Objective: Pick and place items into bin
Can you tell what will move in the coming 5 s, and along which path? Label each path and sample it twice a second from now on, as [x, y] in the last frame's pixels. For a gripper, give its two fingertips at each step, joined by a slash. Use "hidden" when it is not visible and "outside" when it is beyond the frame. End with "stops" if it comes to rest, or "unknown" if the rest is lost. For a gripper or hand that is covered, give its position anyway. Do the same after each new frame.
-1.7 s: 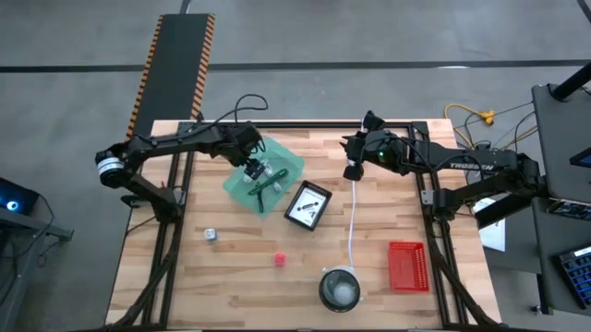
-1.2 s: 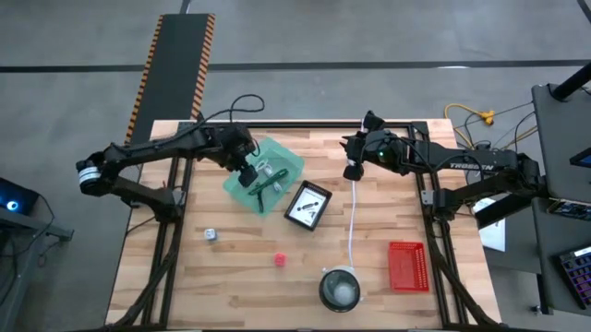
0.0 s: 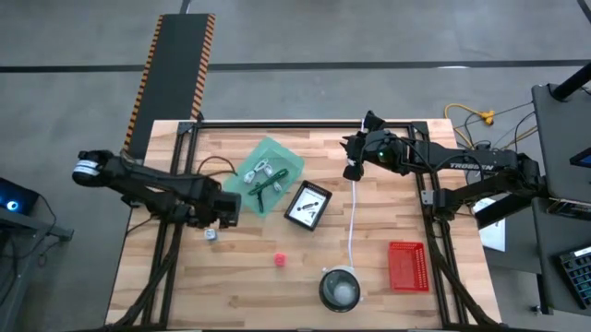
blue and white adapter: [211, 235] [211, 235] [211, 235] [215, 235] [222, 236] [250, 219] [269, 186] [288, 173] [304, 167] [312, 166] [315, 167]
robot's left gripper: [205, 228]/[220, 229] [204, 234]/[219, 234] [203, 236]/[218, 235] [212, 237]/[220, 237] [220, 238]/[227, 238] [249, 219]/[252, 220] [271, 178]/[271, 179] [291, 170]/[292, 172] [307, 163]/[307, 165] [317, 161]/[317, 164] [317, 161]/[317, 164]
robot's right gripper: [341, 142]/[342, 138] [342, 143]/[343, 139] [342, 143]/[343, 139] [342, 143]/[343, 139] [342, 142]/[343, 139] [337, 143]/[339, 137] [317, 164]/[317, 148] [312, 173]/[310, 158] stops

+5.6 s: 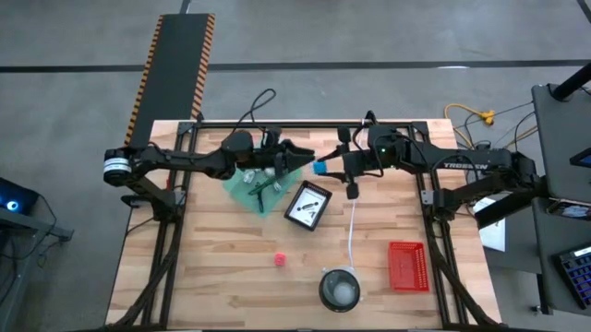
blue and white adapter: [319, 168] [366, 192] [409, 227] [421, 248] [413, 253] [404, 274] stops
robot's left gripper: [314, 152]/[314, 157] [310, 139]/[310, 145] [310, 139]/[310, 144] [310, 141]/[311, 147] [309, 141]/[311, 147] [310, 150]/[310, 155] [292, 225]/[291, 222] [267, 239]/[282, 239] [268, 250]/[286, 247] [274, 258]/[292, 257] [271, 261]/[289, 260]
robot's right gripper: [317, 172]/[316, 163] [365, 197]/[363, 189] [410, 230]/[407, 225] [421, 254]/[418, 249] [415, 257]/[410, 251] [415, 258]/[409, 250] stops

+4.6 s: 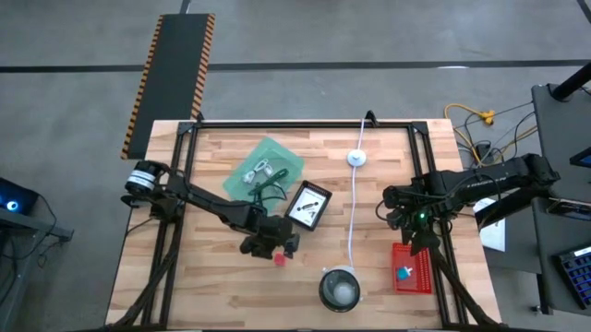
pink adapter: [280, 259] [280, 259] [278, 259] [281, 250] [303, 207] [323, 177] [333, 171] [338, 170] stops
robot's left gripper: [274, 258]/[292, 258] [271, 262]/[289, 261] [274, 263]/[286, 263] [277, 255]/[285, 256] [297, 213]/[302, 213] [320, 172]/[321, 172] [336, 171]/[336, 171] stops
robot's right gripper: [412, 256]/[405, 248] [412, 256]/[405, 248] [412, 256]/[405, 248] [411, 256]/[405, 248] [393, 242]/[388, 232] [362, 185]/[362, 173] [344, 182]/[345, 161] [344, 184]/[343, 163] [338, 183]/[337, 167] [336, 182]/[336, 166] [336, 179]/[336, 169]

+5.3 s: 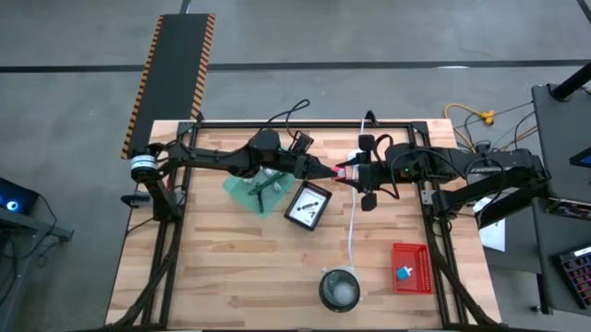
pink adapter: [338, 172] [367, 197] [395, 221] [419, 241] [422, 255] [416, 263] [416, 267] [416, 271] stops
robot's left gripper: [337, 171]/[336, 171] [334, 161]/[331, 161] [331, 155]/[329, 155] [330, 157]/[328, 157] [328, 153]/[326, 153] [327, 151]/[325, 152] [327, 150]/[325, 150] [326, 129]/[324, 138] [315, 151]/[316, 160] [286, 178]/[286, 178] [254, 182]/[254, 182]
robot's right gripper: [336, 178]/[336, 169] [358, 188]/[357, 178] [397, 227]/[394, 219] [423, 248]/[419, 243] [426, 259]/[422, 254] [426, 261]/[422, 252] [418, 259]/[414, 251] [391, 220]/[387, 213] [375, 190]/[373, 182] [361, 188]/[359, 180] [357, 170]/[356, 162]

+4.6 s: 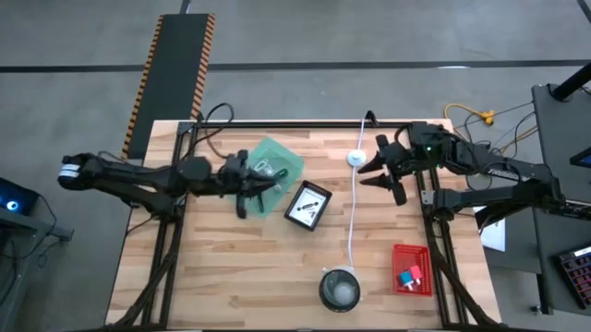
robot's left gripper: [277, 179]/[277, 180] [248, 182]/[248, 182] [229, 187]/[229, 187] [227, 186]/[227, 186] [226, 185]/[226, 185] [226, 185]/[226, 185] [229, 187]/[229, 187] [229, 187]/[229, 187] [229, 187]/[229, 187] [229, 187]/[229, 187] [234, 194]/[234, 194]
robot's right gripper: [359, 183]/[357, 175] [358, 168]/[356, 160] [358, 163]/[357, 155] [359, 158]/[357, 150] [372, 166]/[372, 166] [381, 181]/[381, 181] [390, 192]/[390, 192] [383, 165]/[383, 165] [377, 189]/[377, 189] [374, 200]/[374, 200] [374, 203]/[374, 203]

